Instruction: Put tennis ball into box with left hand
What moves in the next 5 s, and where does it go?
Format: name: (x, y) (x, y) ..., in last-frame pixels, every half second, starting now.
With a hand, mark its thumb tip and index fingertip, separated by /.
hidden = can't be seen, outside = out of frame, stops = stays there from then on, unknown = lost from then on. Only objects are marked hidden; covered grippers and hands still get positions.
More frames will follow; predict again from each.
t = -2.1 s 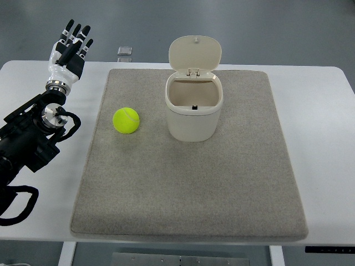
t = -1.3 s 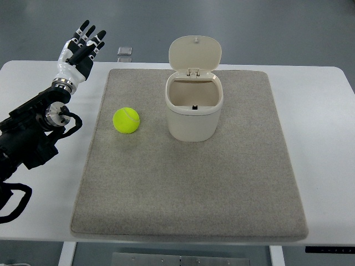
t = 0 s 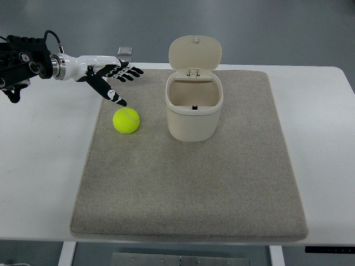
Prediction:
yellow tennis ball: (126, 120) (126, 120) (126, 120) (126, 120) (126, 120) (126, 120) (126, 120) (126, 120) (127, 118) (132, 110) (136, 81)
black and white robot hand: (125, 105)/(143, 73) (117, 120)/(142, 90) (112, 126)/(141, 97) (112, 129)/(142, 101) (115, 133)/(144, 105) (118, 137)/(146, 109) (117, 134)/(144, 106) (121, 137)/(148, 109) (123, 133)/(146, 111) (130, 123)/(147, 106) (138, 94)/(149, 73)

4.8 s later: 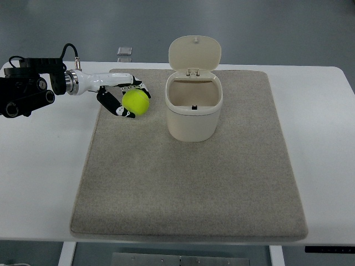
yellow tennis ball: (135, 103) (136, 49) hidden hidden hidden (241, 62) (210, 72) (199, 81) (193, 80) (192, 82) (192, 84)
black and white robot hand: (134, 116)/(150, 98) (143, 62)/(148, 38) outside outside outside (237, 83)/(262, 56) (206, 90)/(231, 68) (194, 98)/(218, 77) (189, 97)/(211, 76) (188, 99)/(210, 78) (190, 101)/(210, 80)

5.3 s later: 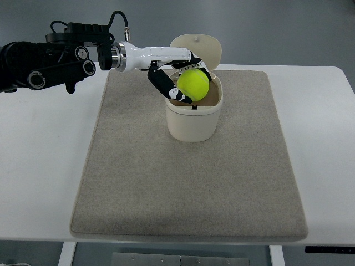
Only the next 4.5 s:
yellow tennis ball: (193, 85) (194, 84) (195, 82) (194, 87) (192, 104) stops
black and white robot hand: (191, 101)/(211, 80) (192, 101)/(212, 79) (193, 99)/(212, 76) (192, 100)/(213, 75) (192, 99)/(216, 68) outside outside outside outside (90, 11)/(75, 5)

